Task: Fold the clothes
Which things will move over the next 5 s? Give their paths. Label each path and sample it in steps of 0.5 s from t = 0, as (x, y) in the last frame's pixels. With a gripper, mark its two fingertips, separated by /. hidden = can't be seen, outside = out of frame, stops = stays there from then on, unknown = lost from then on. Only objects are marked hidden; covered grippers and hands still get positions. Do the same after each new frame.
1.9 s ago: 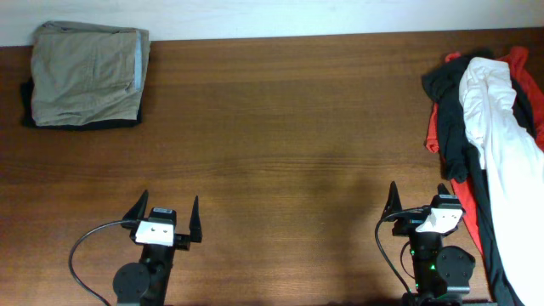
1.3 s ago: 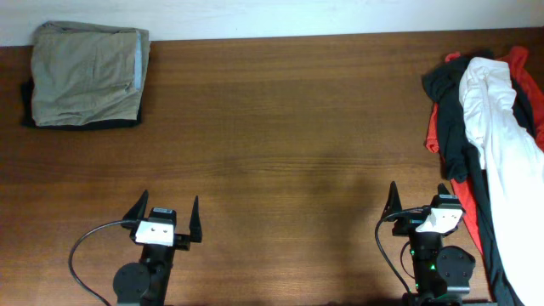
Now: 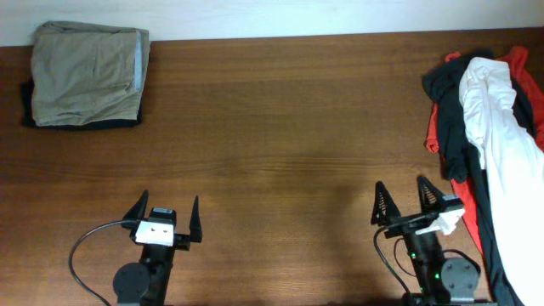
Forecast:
white t-shirt: (510, 170) (510, 170) (510, 170) (510, 170) (493, 162) (452, 143) (411, 124) (271, 126) (261, 126) stops
robot's left gripper: (148, 191)/(194, 196) (148, 191)/(194, 196) (148, 191)/(194, 196) (148, 191)/(194, 196) (148, 191)/(194, 196) (148, 191)/(194, 196) (148, 191)/(194, 196) (148, 191)/(194, 196) (148, 191)/(194, 196) (148, 191)/(194, 196) (164, 179)/(214, 203)
robot's right gripper: (380, 183)/(418, 176) (401, 169)/(445, 156) (457, 57)/(508, 60) (461, 119)/(500, 123) (468, 130)/(491, 133) (479, 133)/(479, 133) (447, 38)/(448, 39) (250, 81)/(290, 71) (346, 95)/(379, 106) (350, 88)/(381, 103) (351, 88)/(382, 104)

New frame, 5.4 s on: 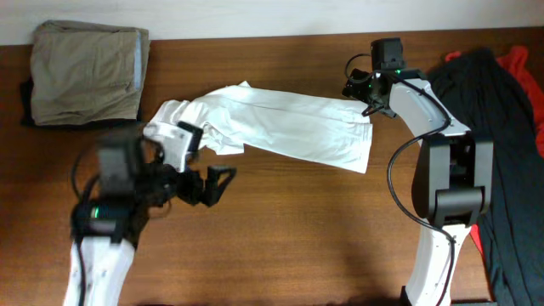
white t-shirt: (261, 126) (261, 126) (261, 126) (261, 126) (261, 126) (261, 126) (261, 126) (249, 139) (242, 148) (241, 153) (241, 154)
robot's left gripper: (199, 150)/(233, 168) (221, 147)/(256, 133) (211, 161)/(231, 140) (219, 159)/(231, 146) (228, 157)/(228, 157) (209, 157)/(237, 131) (229, 152)/(238, 141) (197, 149)/(197, 149) (145, 177)/(145, 177) (145, 181)/(145, 181) (146, 182)/(146, 182)
robot's right gripper: (351, 89)/(382, 104) (351, 89)/(382, 104) (351, 89)/(382, 104) (351, 89)/(382, 104) (348, 89)/(379, 104) (348, 89)/(379, 105) (348, 89)/(379, 104) (350, 97)/(382, 112) (350, 156)/(389, 167) (337, 167)/(362, 172) (353, 161)/(353, 161)

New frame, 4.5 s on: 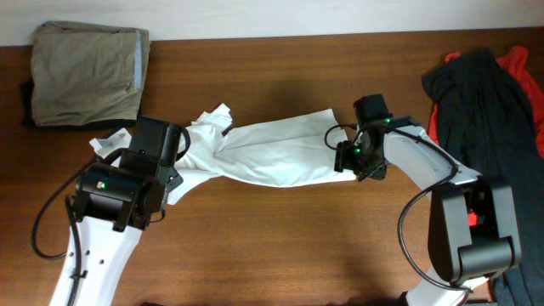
white t-shirt: (241, 153) (241, 154) (251, 161) (255, 165) (257, 166) (257, 166) (225, 217) (256, 114) (276, 105) (276, 157) (278, 148)
robot's left gripper: (145, 181)/(145, 181) (146, 182)/(146, 182) (147, 179)/(147, 179) (160, 177)/(160, 177) (163, 176)/(163, 176) (163, 177)/(163, 177) outside outside (173, 134)/(173, 134) (150, 232)/(150, 232) (166, 171)/(166, 171)
robot's right gripper: (337, 167)/(362, 172) (353, 161)/(353, 161) (362, 125)/(362, 125) (374, 157)/(410, 173) (356, 173)/(374, 183) (365, 174)/(365, 174) (467, 119)/(467, 119) outside (384, 136)/(384, 136) (418, 200)/(418, 200) (407, 186)/(407, 186)

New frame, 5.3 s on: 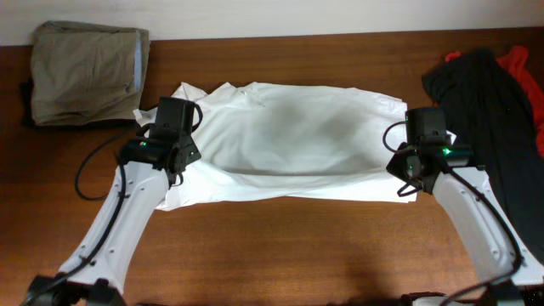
white t-shirt: (279, 143) (280, 143) (280, 143) (280, 143) (280, 143) (280, 143) (280, 143) (280, 143) (273, 148) (265, 154) (265, 154)
robot's left gripper: (170, 154)/(170, 154) (172, 141)/(172, 141) (160, 149)/(192, 134) (180, 190)/(218, 178) (195, 181)/(222, 171) (211, 145)/(211, 145) (187, 135)/(220, 121) (191, 179)/(191, 179) (154, 200)/(154, 200) (124, 199)/(132, 192) (123, 199)/(133, 190)
robot's right gripper: (409, 170)/(409, 170) (400, 155)/(401, 155) (383, 146)/(418, 165) (379, 140)/(415, 158) (379, 142)/(415, 160) (378, 142)/(412, 159) (374, 148)/(409, 164) (376, 181)/(379, 183) (379, 187)/(379, 187) (380, 180)/(389, 184) (378, 166)/(386, 170)

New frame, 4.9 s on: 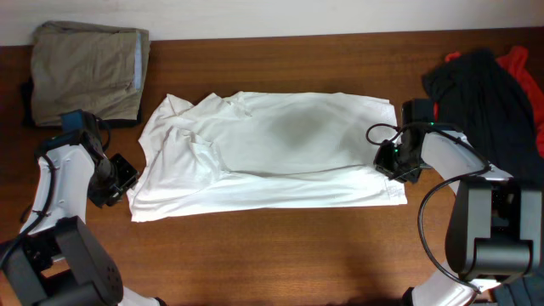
white t-shirt: (265, 154) (265, 154) (265, 154) (263, 152) (265, 151) (266, 154) (265, 156) (265, 157) (265, 157) (266, 159) (268, 165)
robot's left gripper: (123, 199)/(133, 190) (128, 194)/(133, 190) (199, 167)/(212, 163) (201, 172)/(215, 168) (188, 173)/(193, 171) (190, 191)/(190, 191) (149, 183)/(152, 180) (171, 98)/(204, 89) (187, 117)/(210, 111) (184, 126)/(184, 126) (159, 138)/(159, 138)
robot's right gripper: (378, 170)/(386, 174) (385, 109)/(408, 122) (330, 174)/(336, 175) (325, 174)/(331, 175) (363, 172)/(376, 177) (377, 180)/(378, 180) (397, 183)/(408, 188) (334, 144)/(370, 151) (330, 151)/(367, 158) (335, 151)/(372, 157) (362, 100)/(397, 105)

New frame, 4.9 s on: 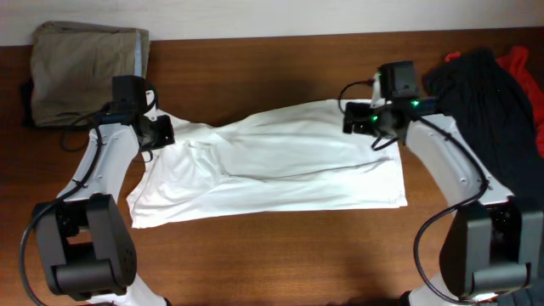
white t-shirt: (268, 165) (268, 165) (268, 165) (267, 175) (264, 180) (264, 181) (264, 182) (264, 185) (264, 185) (264, 182) (258, 183)
robot's left gripper: (161, 138)/(161, 138) (158, 138)/(158, 138) (158, 137)/(158, 137) (145, 150)/(145, 150) (154, 188)/(154, 188) (132, 186)/(152, 177) (188, 184)/(188, 184) (115, 175)/(115, 175) (99, 173)/(135, 150) stops
robot's right gripper: (343, 122)/(378, 127) (361, 91)/(385, 92) (370, 100)/(373, 100) (397, 116)/(397, 116) (390, 154)/(392, 154) (379, 157)/(395, 160) (366, 182)/(371, 182) (382, 158)/(390, 160) (393, 167)/(420, 183) (399, 171)/(399, 171) (297, 165)/(300, 164)

